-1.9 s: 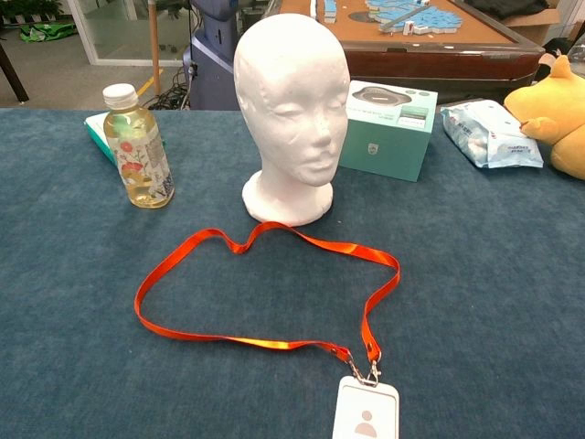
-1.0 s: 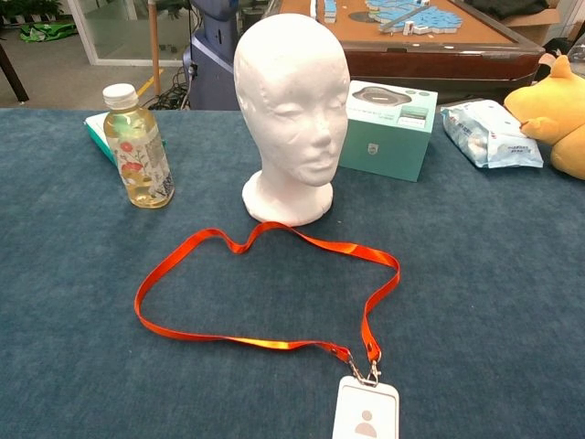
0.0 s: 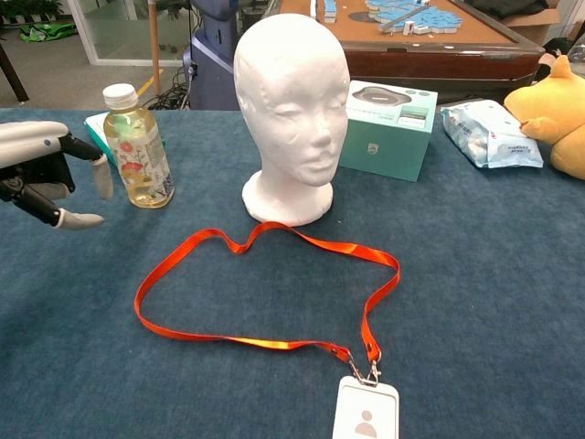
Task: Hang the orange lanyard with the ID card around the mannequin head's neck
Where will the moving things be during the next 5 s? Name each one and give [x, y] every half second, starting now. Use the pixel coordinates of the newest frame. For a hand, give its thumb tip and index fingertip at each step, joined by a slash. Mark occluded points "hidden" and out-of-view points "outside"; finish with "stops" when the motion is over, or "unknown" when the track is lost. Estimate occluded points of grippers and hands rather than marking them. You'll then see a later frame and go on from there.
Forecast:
left robot hand: [101, 219]/[107, 198] [165, 241]/[163, 217] [177, 258]/[186, 228] [186, 259]/[194, 231] [182, 260]/[187, 235] [168, 259]/[170, 236] [172, 250]/[168, 243] [163, 254]/[163, 247] [161, 255]/[161, 249] [162, 246]/[162, 240] [159, 243]/[160, 236]
right robot hand: outside outside outside outside outside outside outside outside outside [583, 183]/[563, 112] [487, 213]/[469, 166]

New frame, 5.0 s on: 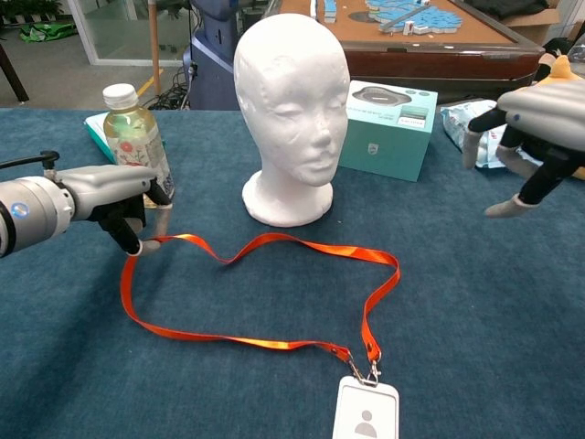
left robot hand: [159, 243]/[160, 236] [162, 245]/[163, 238] [160, 243]/[160, 236] [156, 241]/[156, 234] [155, 242]/[155, 235] [150, 243]/[149, 235] stops
right robot hand: [487, 213]/[469, 166] [430, 242]/[421, 206] [386, 262]/[383, 232] [366, 264]/[366, 236] [356, 262]/[359, 236] [355, 260]/[360, 241] [356, 255]/[362, 246] [359, 262]/[365, 250] [363, 273]/[367, 254] [361, 283]/[365, 256] [364, 277]/[369, 252]

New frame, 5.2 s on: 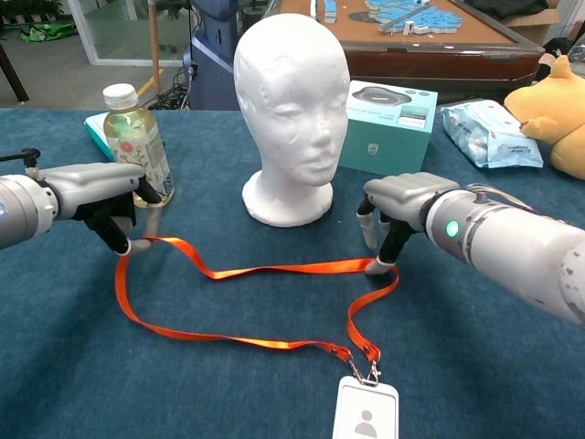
orange lanyard with ID card: [276, 333] [276, 333] [276, 332] [276, 332] [275, 327] [277, 309] [298, 229] [315, 145] [330, 108] [334, 100] [336, 99]
left robot hand: [149, 243]/[149, 236] [149, 243]/[149, 236] [148, 241]/[147, 235] [147, 241]/[147, 234] [147, 230]/[147, 223] [150, 187]/[149, 180] [163, 58]/[162, 47] [187, 0]/[187, 0] outside outside outside
right robot hand: [367, 271]/[373, 248] [363, 269]/[367, 254] [359, 260]/[364, 254] [358, 262]/[364, 256] [356, 255]/[365, 250] [361, 219]/[372, 214] [403, 112]/[416, 107] [420, 13]/[433, 5] outside outside [448, 0]/[455, 0]

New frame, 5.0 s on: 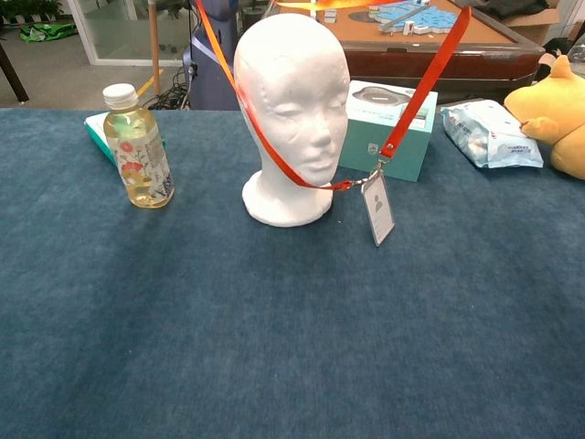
orange lanyard with ID card: [336, 99] [334, 109] [328, 132] [328, 172] [331, 192] stops
left robot hand: outside outside outside [225, 12]/[229, 0] outside [83, 7]/[111, 0] [41, 33]/[62, 0] outside outside outside outside
right robot hand: [448, 0]/[455, 0] [430, 1]/[437, 0] [410, 14]/[405, 13] [402, 34]/[389, 15] [439, 73]/[422, 24] [513, 146]/[473, 76] [552, 194]/[502, 140] [502, 189]/[460, 168] [433, 187]/[402, 182] [399, 193]/[372, 190] [382, 201]/[358, 197]

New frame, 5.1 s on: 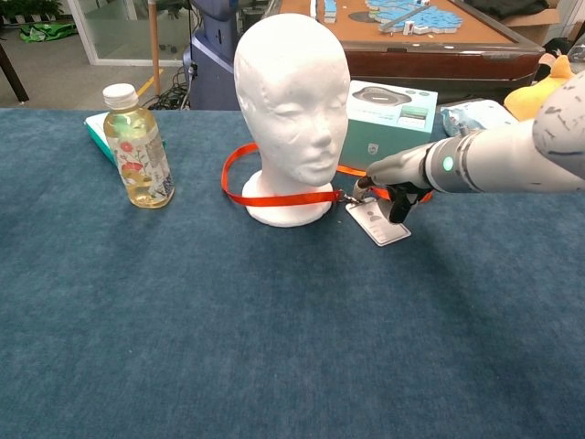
orange lanyard with ID card: [331, 195] [330, 211] [316, 228] [321, 224] [321, 224] [321, 224] [320, 228] [318, 268] [319, 304] stops
right robot hand: [379, 202]/[356, 198] [388, 237]/[357, 232] [360, 288]/[317, 284] [434, 303]/[362, 234] [453, 290]/[392, 226] [422, 270]/[380, 232] [427, 278]/[383, 243] [431, 341]/[366, 298] [454, 381]/[375, 334] [473, 399]/[386, 349] [460, 430]/[364, 376]

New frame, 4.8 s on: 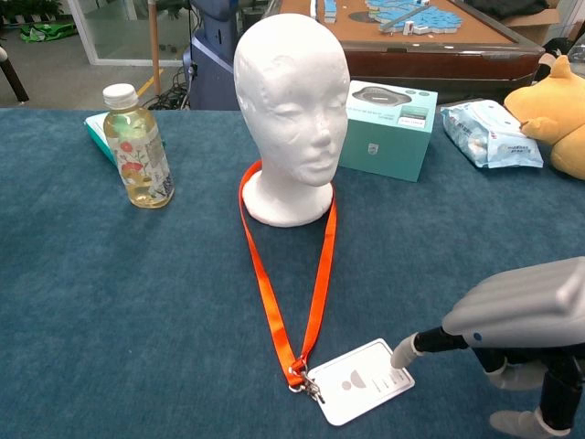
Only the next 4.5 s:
orange lanyard with ID card: [319, 304] [318, 302] [312, 295] [310, 271] [310, 262] [311, 262] [308, 264] [303, 270] stops
right robot hand: [492, 421]/[395, 366] [421, 437]/[328, 385] [387, 432]/[304, 380] [369, 354]/[308, 310] [405, 331]/[344, 288] [441, 346]/[376, 301] [443, 370]/[373, 322] [427, 403]/[349, 352] [493, 284]/[419, 229] [583, 224]/[536, 139]

